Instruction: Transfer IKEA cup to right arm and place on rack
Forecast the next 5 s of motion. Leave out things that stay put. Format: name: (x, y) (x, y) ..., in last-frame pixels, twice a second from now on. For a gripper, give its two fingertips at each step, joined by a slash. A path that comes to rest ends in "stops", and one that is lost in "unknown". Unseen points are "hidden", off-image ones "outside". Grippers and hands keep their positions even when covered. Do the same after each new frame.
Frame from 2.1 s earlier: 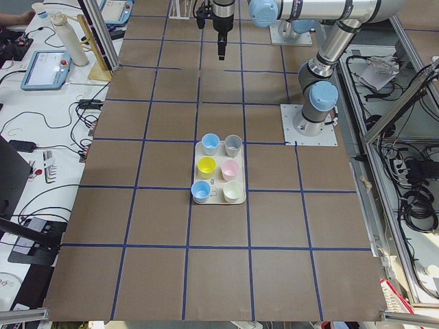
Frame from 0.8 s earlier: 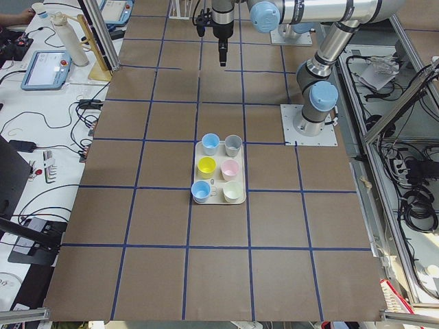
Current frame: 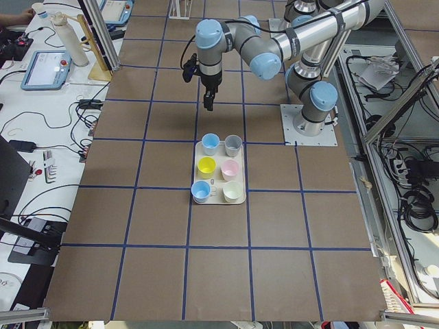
robot's left gripper: (211, 108)/(216, 91) (206, 137)/(214, 122) (205, 145)/(214, 131) (203, 149)/(210, 139) (203, 151)/(210, 141) (205, 150)/(209, 145) (203, 140)/(203, 140) (204, 106)/(204, 106) (214, 57)/(214, 56) (217, 12)/(216, 11) outside

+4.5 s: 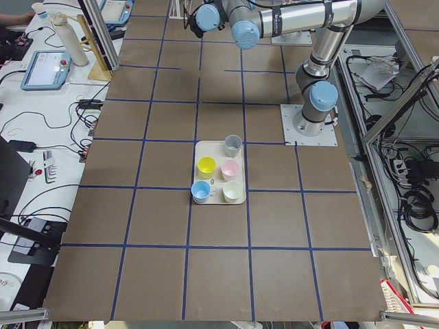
robot's left gripper: (217, 14)/(216, 13) outside outside stops

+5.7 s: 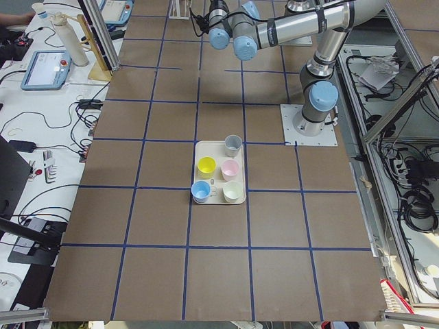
light blue cup: hidden hidden hidden (215, 0) hidden hidden hidden hidden hidden (188, 1) (188, 1)
robot's left gripper: outside (221, 1)/outside (220, 15)/outside (217, 49)/(209, 32) (214, 68)/(211, 51) (221, 67)/(220, 54) (224, 64)/(224, 51) stops

